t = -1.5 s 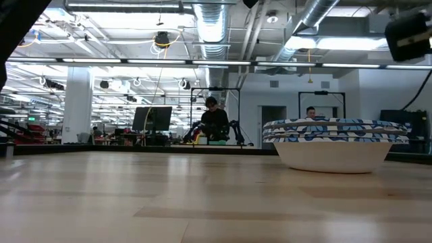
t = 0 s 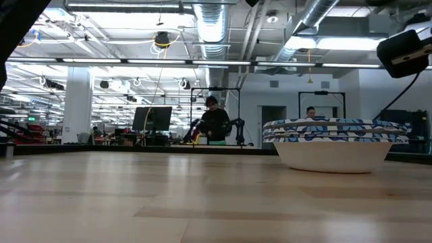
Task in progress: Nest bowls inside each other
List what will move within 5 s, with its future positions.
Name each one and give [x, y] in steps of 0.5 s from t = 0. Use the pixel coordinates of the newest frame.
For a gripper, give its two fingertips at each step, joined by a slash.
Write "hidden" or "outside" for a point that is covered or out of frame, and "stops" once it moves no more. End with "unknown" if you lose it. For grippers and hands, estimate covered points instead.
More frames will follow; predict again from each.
robot's right gripper: outside outside outside outside outside/[425, 112] outside outside outside outside outside outside

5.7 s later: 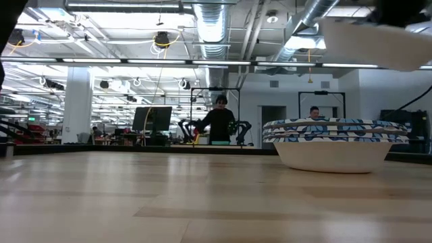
paper bowl with blue floral rim: [381, 43] [365, 80] [350, 117] [340, 139] stops
robot's right gripper: [372, 50]/[372, 51] [331, 78]/[330, 79] [325, 112]/[325, 113] [332, 126]/[328, 128] [324, 32]/[320, 42] outside outside/[347, 0] outside [363, 1]/[351, 16] outside/[346, 4] outside/[345, 4]

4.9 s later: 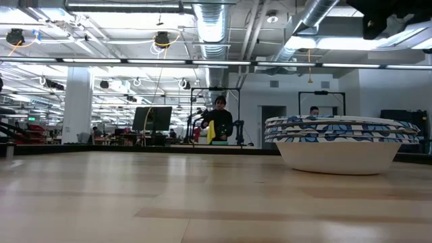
robot's left gripper: outside outside [128, 17]/[127, 9] [119, 38]/[117, 30] [121, 53]/[120, 45] [121, 56]/[120, 49] [122, 65]/[120, 58] [121, 71]/[120, 64] [120, 70]/[120, 70] [120, 74]/[120, 74] [120, 74]/[120, 74]
robot's right gripper: outside/[346, 2] outside/[343, 5] [348, 1]/[339, 13] [352, 7]/[343, 17] [353, 17]/[344, 26] [345, 36]/[336, 45] [343, 45]/[335, 54] [343, 63]/[335, 71] [342, 49]/[334, 59] [338, 72]/[334, 78] [334, 79]/[333, 80]

